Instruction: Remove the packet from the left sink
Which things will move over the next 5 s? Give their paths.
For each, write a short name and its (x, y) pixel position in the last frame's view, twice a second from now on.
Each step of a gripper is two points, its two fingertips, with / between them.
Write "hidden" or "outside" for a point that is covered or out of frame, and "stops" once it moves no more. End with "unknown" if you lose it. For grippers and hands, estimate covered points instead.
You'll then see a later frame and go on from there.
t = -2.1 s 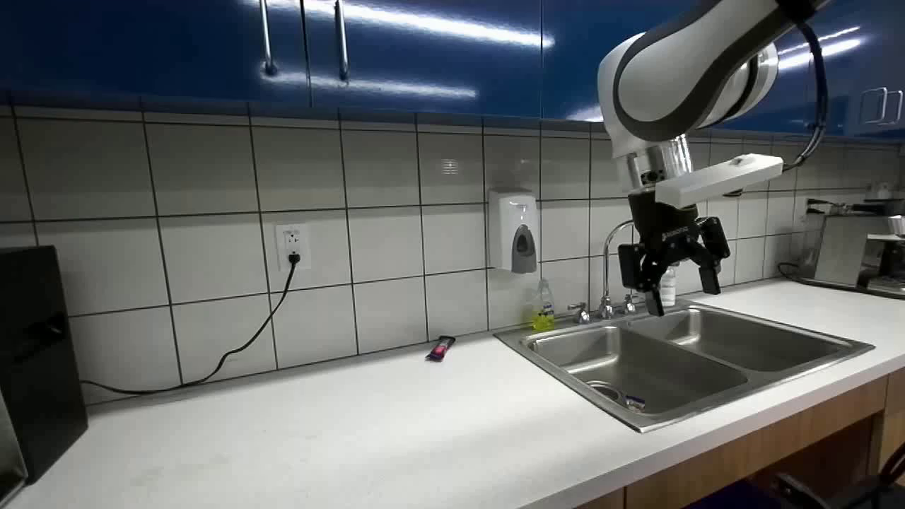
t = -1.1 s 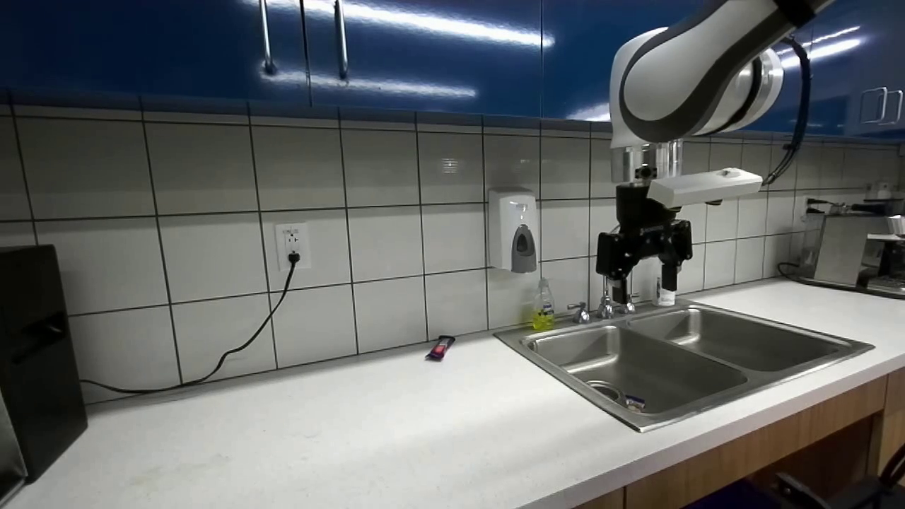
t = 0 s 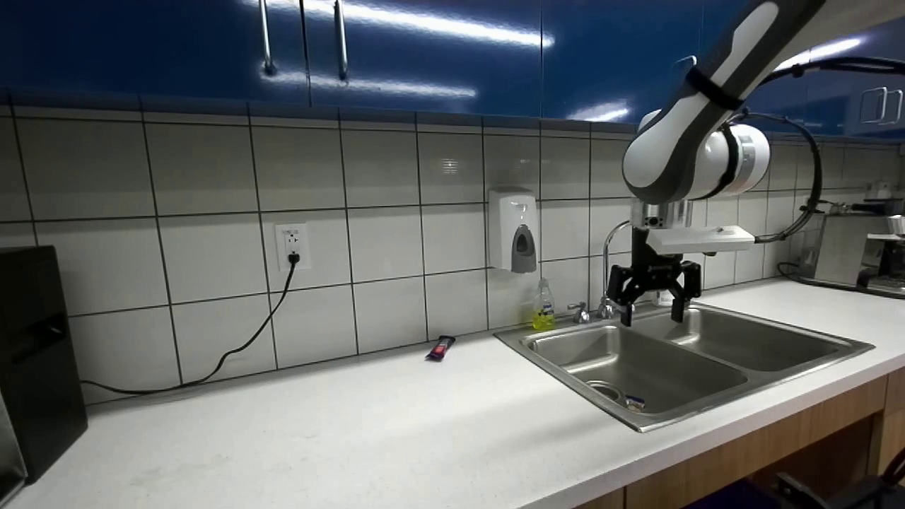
gripper: (673, 320)/(628, 325) (677, 333)/(633, 338) (679, 338)/(637, 342) (680, 351)/(640, 356) (678, 370)/(639, 376) (674, 375)/(637, 381) (673, 378)/(635, 383) (673, 397)/(632, 396) (667, 404)/(626, 401) (658, 408)/(618, 405) (654, 413)/(615, 410)

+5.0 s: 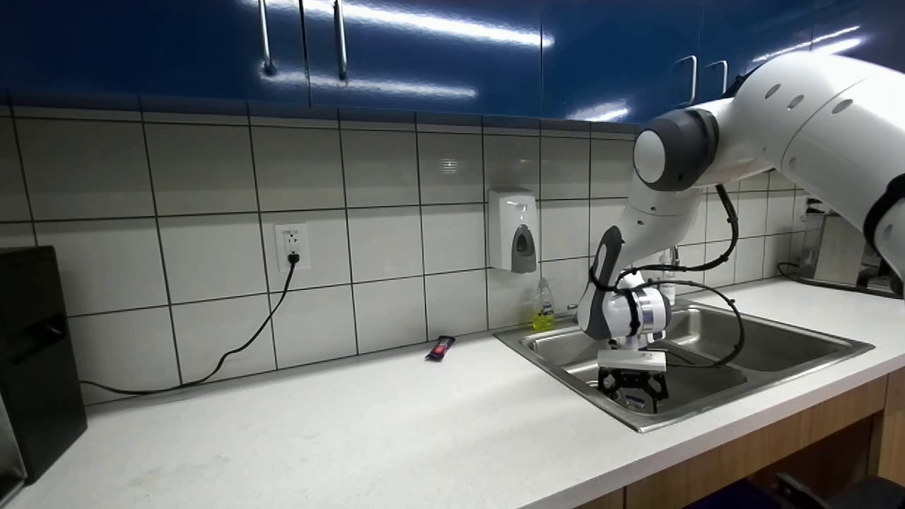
dark blue snack bar packet: (641, 409) (641, 409) (641, 409) (641, 409) (638, 410) (636, 407) (637, 388) (640, 361) (642, 351) (601, 359) (571, 385)
gripper: (654, 413)/(615, 410) (653, 416)/(614, 413) (655, 416)/(616, 414) (655, 417)/(618, 415) (639, 417)/(624, 417) (640, 417)/(627, 416) (634, 391)/(622, 390) (642, 358)/(629, 359) (648, 348)/(636, 353) (608, 356)/(599, 364) (573, 384)/(565, 393)

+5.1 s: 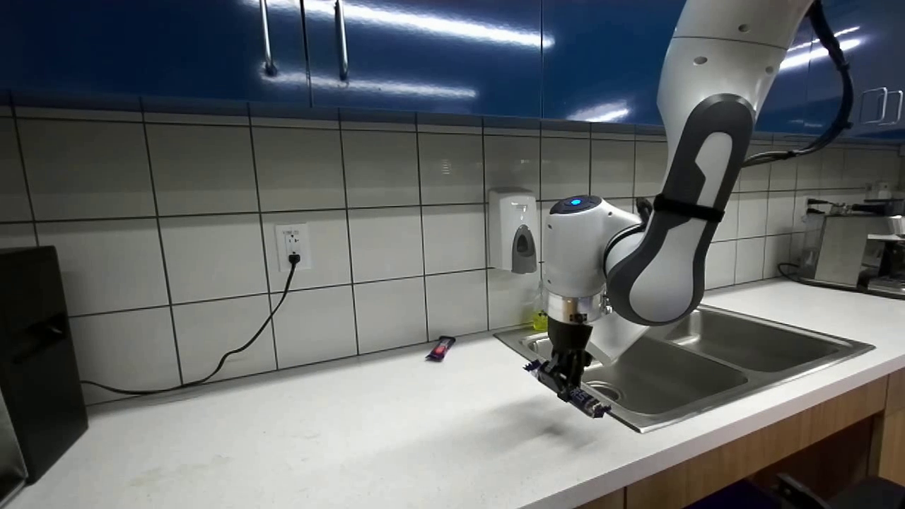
dark blue snack bar packet: (567, 389) (568, 398) (546, 376) (535, 376) (540, 390) (547, 405) (552, 416) stops
gripper: (571, 387)/(563, 396) (575, 398)/(565, 408) (552, 374)/(542, 384) (543, 376)/(534, 385) (548, 389)/(538, 398) (553, 405)/(544, 414) (560, 408)/(548, 421) (567, 392)/(538, 419) (571, 377)/(535, 396) (596, 366)/(559, 383) (615, 363)/(586, 386)

